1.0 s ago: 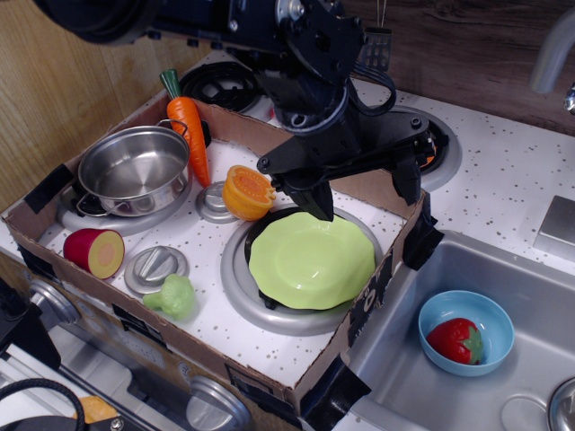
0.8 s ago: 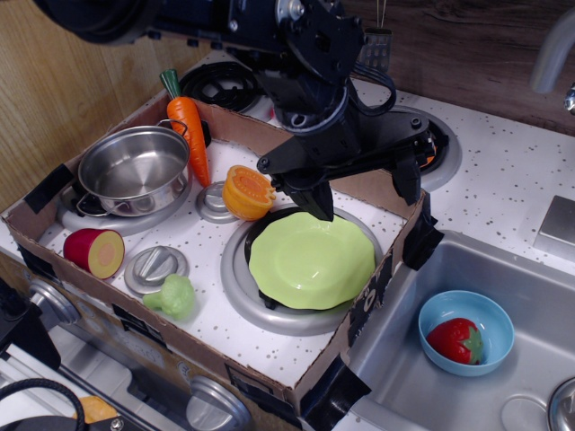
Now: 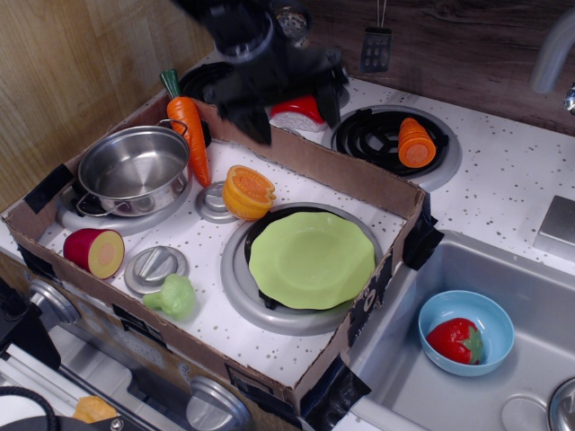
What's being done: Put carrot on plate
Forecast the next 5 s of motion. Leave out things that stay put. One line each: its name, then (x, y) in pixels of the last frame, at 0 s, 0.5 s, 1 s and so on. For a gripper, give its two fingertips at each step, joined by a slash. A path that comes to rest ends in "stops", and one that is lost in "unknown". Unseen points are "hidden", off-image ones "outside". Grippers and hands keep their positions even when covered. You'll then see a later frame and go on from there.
whole orange carrot with green stem: (188, 130) (188, 130) (188, 130) (188, 130) (188, 130) (185, 135) (191, 99) (255, 107) (290, 160) (318, 236) (319, 256)
silver pot: (135, 171) (135, 171) (135, 171) (135, 171) (135, 171) (121, 183) stops
black robot gripper: (265, 144)/(334, 127) (209, 73)/(273, 61) (157, 61)/(217, 53) (145, 86)/(193, 85) (157, 97)/(199, 95) (169, 95)/(189, 93) (175, 51)/(200, 52) (222, 59)/(254, 54) (248, 111)/(282, 105) (277, 181)/(313, 177) (290, 203)/(324, 199)

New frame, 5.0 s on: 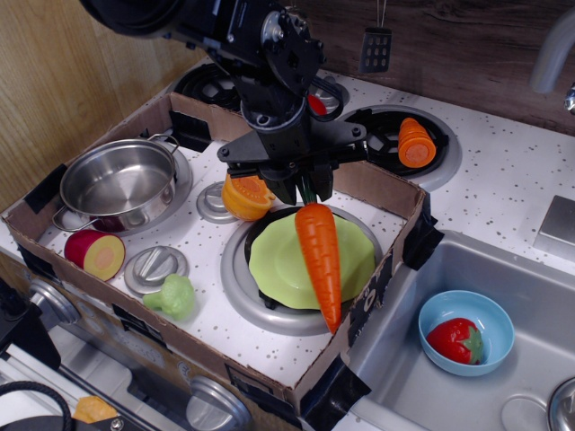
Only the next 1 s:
whole orange carrot with green stem: (319, 256) (332, 257) (336, 260)
black robot gripper: (290, 203)/(324, 199) (280, 190)/(349, 185) (263, 128)/(347, 136)

